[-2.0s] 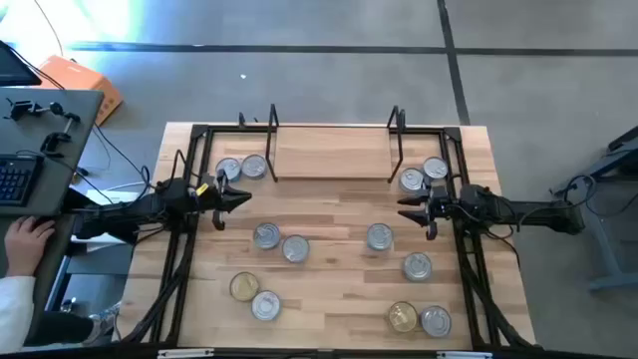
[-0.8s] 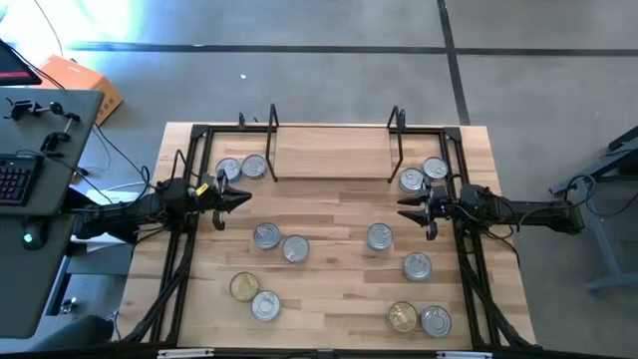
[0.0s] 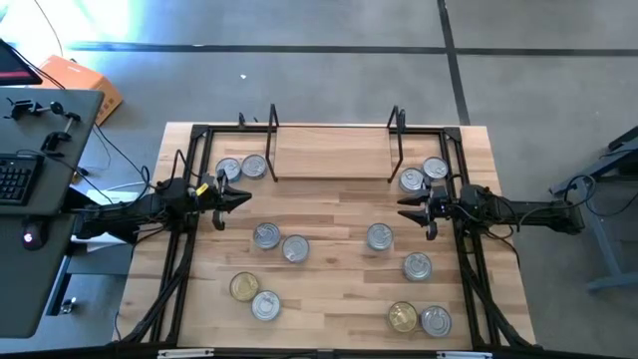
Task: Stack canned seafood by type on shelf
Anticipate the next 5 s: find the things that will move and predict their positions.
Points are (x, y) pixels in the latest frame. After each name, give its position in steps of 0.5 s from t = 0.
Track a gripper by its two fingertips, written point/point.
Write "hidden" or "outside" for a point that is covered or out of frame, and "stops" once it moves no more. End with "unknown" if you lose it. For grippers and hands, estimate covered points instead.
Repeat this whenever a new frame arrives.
robot's left gripper: (252, 195)/(252, 196) (250, 193)/(250, 194) (243, 209)/(243, 210) (254, 211)/(254, 212) (273, 203)/(273, 205) (271, 238)/(267, 250) (273, 244)/(272, 257) (273, 244)/(273, 252) (272, 245)/(272, 246) (269, 242)/(269, 250) (269, 237)/(268, 239)

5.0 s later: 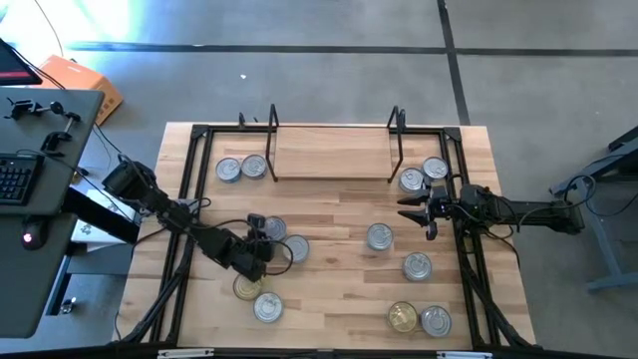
silver can: (273, 228) (280, 221) (296, 203) (311, 144) (296, 142) hidden hidden hidden hidden (292, 139) (292, 139)
robot's left gripper: (268, 238)/(268, 240) (279, 240)/(279, 241) (299, 216)/(299, 216) (313, 151)/(313, 151) (299, 146)/(299, 146) (296, 145)/(296, 146) (294, 141)/(295, 147) (315, 146)/(317, 153) (326, 215)/(325, 221) (304, 217)/(305, 223) (297, 216)/(298, 222)
robot's right gripper: (398, 212)/(397, 203) (398, 212)/(397, 203) (398, 212)/(397, 203) (398, 212)/(397, 203) (398, 212)/(397, 203) (398, 212)/(397, 203) (398, 212)/(397, 203) (398, 212)/(397, 203) (398, 212)/(397, 203) (398, 212)/(397, 203) (413, 208)/(409, 199)

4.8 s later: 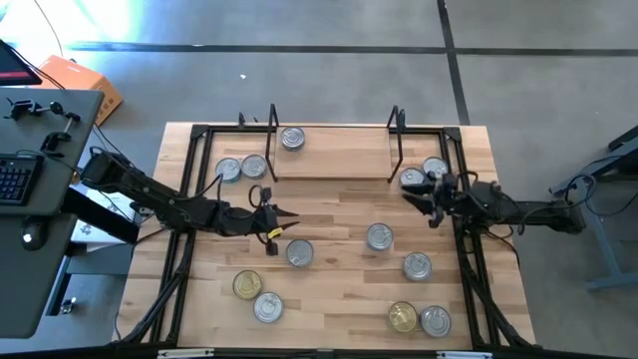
silver can with teal label: (379, 236) (379, 236) (378, 236) (370, 235) (353, 232) (345, 230) stops
silver can: (417, 266) (417, 266) (417, 266) (412, 267) (403, 268) stops
robot's left gripper: (298, 215)/(299, 221) (297, 220)/(298, 226) (299, 217)/(300, 222) (299, 216)/(300, 221) (299, 215)/(300, 221) (299, 217)/(300, 222) (300, 223)/(301, 229) (330, 230)/(327, 239) (338, 237)/(334, 243) (337, 241)/(336, 241) (343, 235)/(343, 235)
robot's right gripper: (403, 195)/(402, 188) (402, 232)/(397, 222) (392, 249)/(389, 239) (377, 246)/(375, 242) (355, 243)/(355, 243) (341, 230)/(341, 230) (345, 240)/(345, 238) (357, 249)/(358, 243) (358, 251)/(360, 246) (355, 250)/(356, 245) (354, 251)/(353, 235)

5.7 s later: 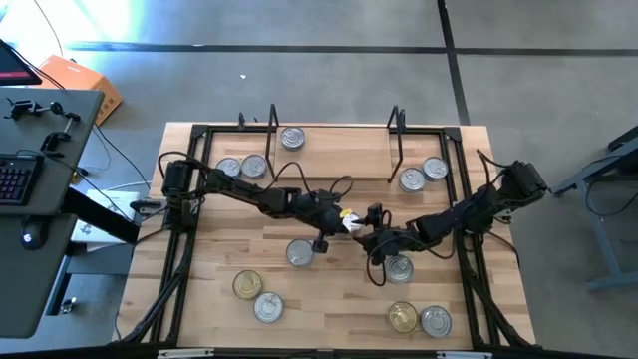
silver can with teal label: (349, 224) (349, 227) (343, 218) (335, 195) (331, 176) (328, 156) (329, 145) (333, 142) stops
robot's left gripper: (348, 232)/(348, 232) (350, 232)/(350, 232) (330, 219)/(330, 220) (299, 220)/(299, 220) (290, 219)/(290, 220) (290, 220)/(291, 221) (290, 220)/(290, 220) (290, 220)/(290, 220) (290, 221)/(290, 222) (289, 237)/(289, 237) (300, 246)/(300, 246)
robot's right gripper: (354, 237)/(352, 222) (349, 237)/(348, 225) (349, 230)/(350, 223) (330, 186)/(332, 179) (322, 163)/(323, 152) (322, 165)/(324, 150) (326, 148)/(328, 145) (333, 142)/(334, 141) (317, 140)/(318, 139) (320, 211)/(320, 210) (331, 246)/(331, 245)

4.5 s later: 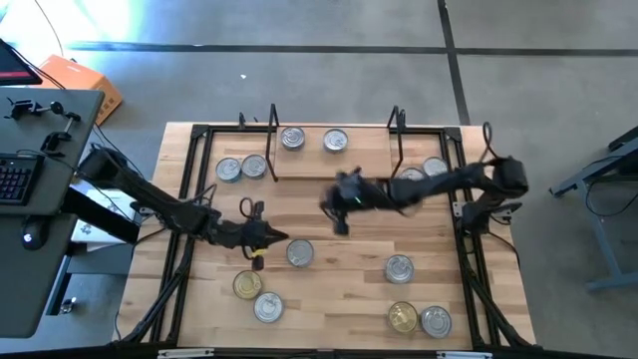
silver can: (299, 252) (299, 252) (299, 252) (314, 246) (329, 234) (329, 233) (328, 228) (332, 224) (340, 202) (347, 181) (359, 161)
robot's left gripper: (289, 237)/(289, 237) (300, 246)/(300, 246) (306, 239)/(306, 239) (320, 240)/(320, 240) (320, 241)/(320, 242) (322, 235)/(318, 245) (325, 238)/(324, 238) (332, 236)/(332, 236) (330, 232)/(330, 232) (291, 216)/(291, 216) (287, 219)/(287, 219)
robot's right gripper: (320, 211)/(320, 210) (331, 246)/(331, 245) (329, 242)/(329, 237) (331, 242)/(331, 239) (341, 241)/(341, 241) (346, 242)/(346, 242) (341, 250)/(340, 243) (340, 244)/(337, 230) (333, 235)/(333, 228) (346, 185)/(348, 178) (356, 168)/(359, 153)

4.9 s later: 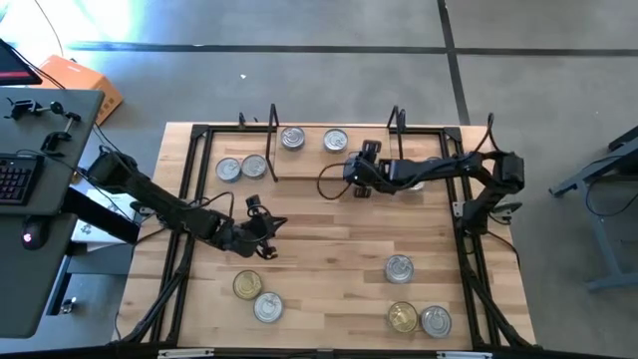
silver can: (357, 164) (365, 150) hidden (371, 143) stops
gold can: (247, 284) (247, 284) (247, 284) (247, 284) (247, 284) (247, 284) (246, 283) (261, 262) (269, 253) stops
robot's left gripper: (287, 219)/(287, 219) (287, 219)/(287, 219) (287, 219)/(287, 219) (281, 215)/(281, 215) (265, 239)/(265, 240) (241, 274)/(241, 274) (243, 286)/(243, 286) (271, 250)/(271, 250) (271, 261)/(271, 262) (264, 265)/(264, 269) (268, 261)/(266, 273)
robot's right gripper: (356, 168)/(358, 158) (354, 167)/(360, 154) (365, 152)/(366, 150) (337, 163)/(338, 162) (325, 238)/(325, 235) (321, 259)/(320, 256) (335, 254)/(335, 252) (331, 237)/(331, 234) (327, 233)/(327, 230) (336, 231)/(337, 229) (352, 232)/(352, 230)

